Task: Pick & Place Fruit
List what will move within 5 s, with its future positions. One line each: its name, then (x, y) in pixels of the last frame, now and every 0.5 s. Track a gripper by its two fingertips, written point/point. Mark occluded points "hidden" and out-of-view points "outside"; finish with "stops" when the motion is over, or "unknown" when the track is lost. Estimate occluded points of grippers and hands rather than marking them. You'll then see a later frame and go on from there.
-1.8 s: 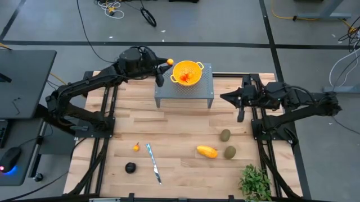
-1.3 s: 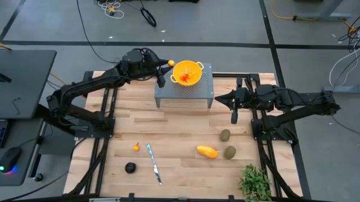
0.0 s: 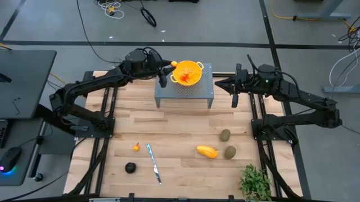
small orange fruit: (174, 64) (179, 63) (179, 63) (180, 66) (181, 69) (184, 74) stops
robot's left gripper: (173, 63)/(176, 67) (179, 62)/(181, 67) (178, 63)/(181, 67) (180, 66)/(182, 70) (179, 66)/(182, 71) (178, 64)/(183, 72) (175, 62)/(179, 70) (170, 59)/(175, 67) (175, 68)/(178, 74) (180, 80)/(181, 84) (182, 95)/(182, 96)

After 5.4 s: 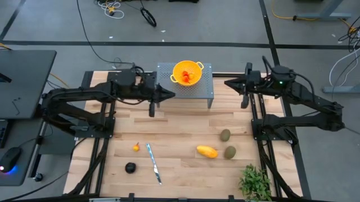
robot's left gripper: (175, 94)/(175, 94) (165, 89)/(165, 90) (163, 91)/(163, 92) (163, 90)/(163, 91) (163, 90)/(163, 90) (163, 89)/(163, 89) (163, 89)/(163, 89) (163, 89)/(163, 89) (163, 90)/(163, 90) (157, 90)/(157, 90) (151, 89)/(151, 89)
robot's right gripper: (224, 83)/(224, 82) (227, 84)/(227, 83) (226, 90)/(227, 89) (226, 97)/(226, 96) (224, 106)/(224, 105) (221, 115)/(221, 114) (223, 125)/(223, 124) (224, 130)/(224, 130) (224, 134)/(224, 134) stops

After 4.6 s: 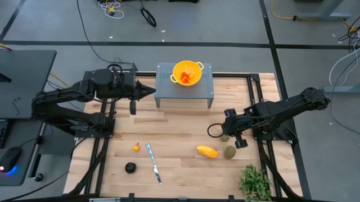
robot's right gripper: (226, 134)/(226, 134) (227, 136)/(227, 136) (227, 137)/(227, 137) (226, 139)/(225, 135) (227, 140)/(223, 129) (228, 143)/(222, 133) (229, 144)/(221, 135) (228, 142)/(220, 134) (227, 141)/(219, 133) stops

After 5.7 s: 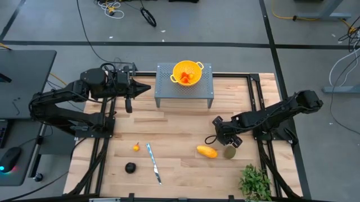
brown-green kiwi: hidden hidden (219, 133) (213, 128) (208, 122) (205, 107) (207, 95) (206, 93) (209, 78) (205, 70) (197, 70)
robot's right gripper: (223, 139)/(216, 132) (222, 138)/(216, 132) (219, 135)/(214, 128) (213, 132)/(209, 124) (204, 126)/(203, 117) (201, 112)/(202, 101) (203, 96)/(207, 86) (202, 97)/(205, 87) (204, 80)/(208, 71) (201, 72)/(206, 64) (192, 72)/(196, 64)

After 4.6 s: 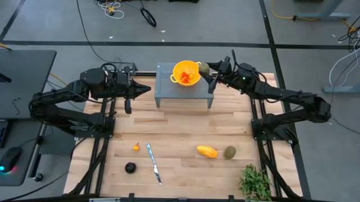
brown-green kiwi: (204, 69) (195, 70) (194, 67) (194, 67) (192, 70) (190, 74) (188, 77) stops
robot's right gripper: (199, 71)/(204, 63) (190, 72)/(195, 65) (189, 68)/(195, 61) (189, 68)/(195, 61) (188, 70)/(193, 63) (187, 70)/(193, 63) (187, 72)/(194, 64) (189, 70)/(196, 61) (186, 81)/(189, 71) (183, 92)/(184, 85) (183, 95)/(183, 93)

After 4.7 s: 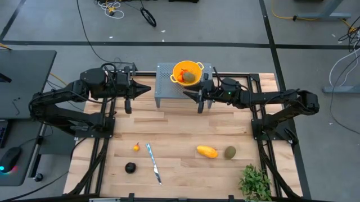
robot's left gripper: (151, 88)/(151, 88) (151, 88)/(151, 88) (151, 88)/(151, 88) (151, 89)/(151, 89) (149, 102)/(149, 102) (148, 106)/(148, 106) (146, 122)/(146, 122) (141, 128)/(141, 128) (139, 139)/(139, 139) (137, 144)/(137, 144) (131, 150)/(131, 150)
robot's right gripper: (183, 92)/(184, 88) (185, 98)/(185, 97) (198, 94)/(199, 93) (200, 100)/(200, 99) (201, 111)/(201, 110) stops

